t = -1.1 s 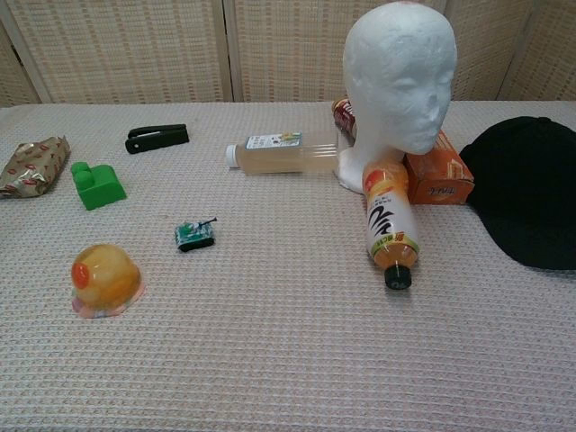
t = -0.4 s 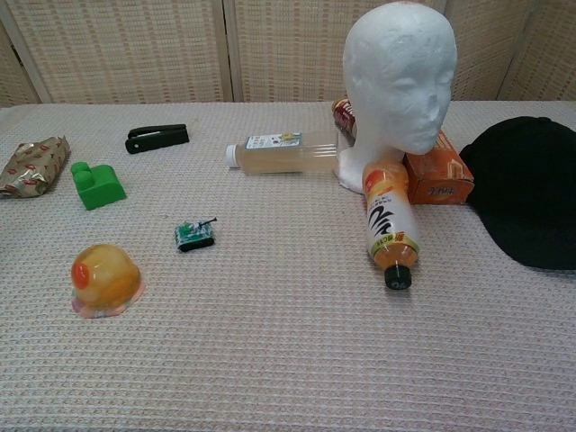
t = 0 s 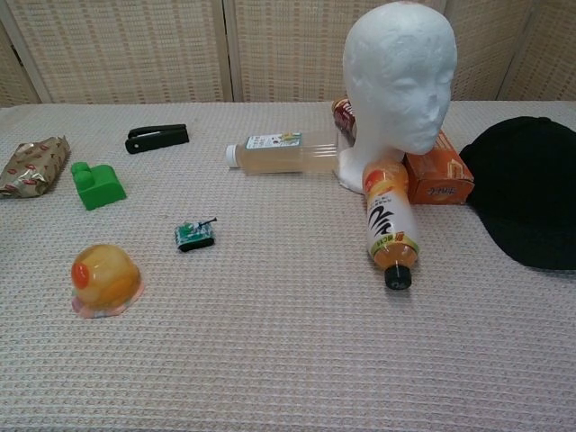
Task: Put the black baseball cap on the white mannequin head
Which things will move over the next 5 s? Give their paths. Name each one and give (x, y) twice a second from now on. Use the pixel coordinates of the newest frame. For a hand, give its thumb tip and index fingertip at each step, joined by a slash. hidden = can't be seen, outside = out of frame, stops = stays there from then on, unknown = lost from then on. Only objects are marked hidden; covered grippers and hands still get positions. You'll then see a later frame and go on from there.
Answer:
black baseball cap: (536, 191) (536, 191) (536, 191) (536, 191) (535, 187) (539, 164) (554, 121) (558, 88) (472, 24) (408, 2) (404, 41)
five-fingered robot hand: outside outside outside outside outside (567, 239)/(574, 220) outside outside outside (430, 0)/(441, 0) (434, 50)/(447, 31)

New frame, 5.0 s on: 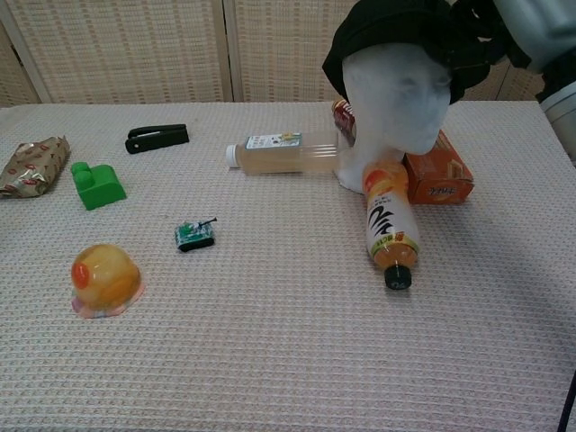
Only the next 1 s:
five-fingered robot hand: (434, 50)/(447, 31) (472, 92)/(493, 61) outside

